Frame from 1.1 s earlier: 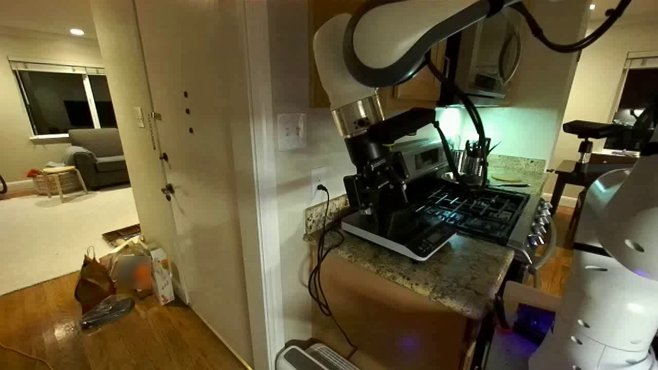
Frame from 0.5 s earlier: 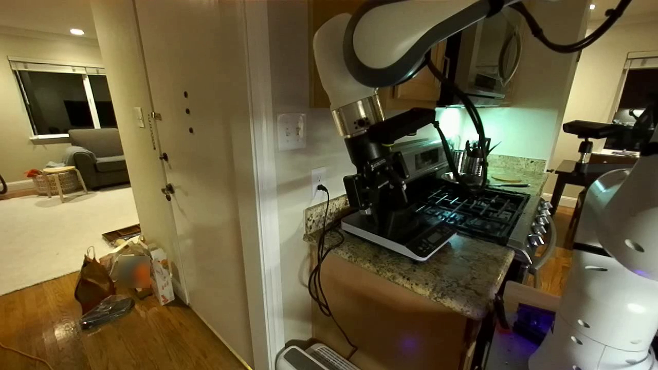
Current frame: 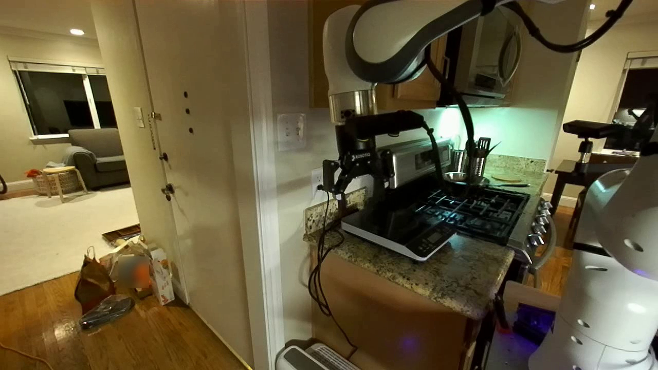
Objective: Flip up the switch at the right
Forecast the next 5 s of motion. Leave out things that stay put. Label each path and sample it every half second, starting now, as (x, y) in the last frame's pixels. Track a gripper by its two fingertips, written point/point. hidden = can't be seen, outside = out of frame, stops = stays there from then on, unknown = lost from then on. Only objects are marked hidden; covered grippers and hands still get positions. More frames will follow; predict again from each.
gripper: (379, 199)/(344, 209) (358, 185)/(321, 183) (350, 162)/(318, 150) (353, 155)/(325, 140) (351, 153)/(324, 136) (348, 145)/(330, 123) (350, 150)/(334, 128) (344, 148)/(328, 126) (330, 148)/(315, 126) (310, 147)/(295, 124) (305, 133)/(291, 109)

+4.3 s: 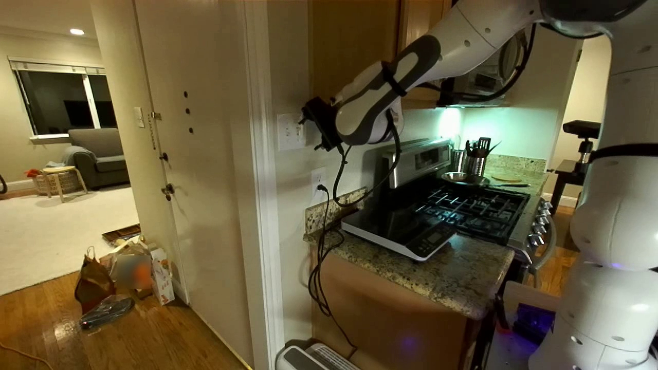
gripper: (317, 147)/(302, 124) (305, 141)/(291, 118) (304, 130)/(291, 106) (304, 142)/(290, 119) (298, 144)/(285, 121) (298, 144)/(285, 121) (293, 141)/(280, 118) (289, 139)/(276, 115) (287, 134)/(274, 110) (285, 138)/(271, 114) (292, 150)/(273, 129)

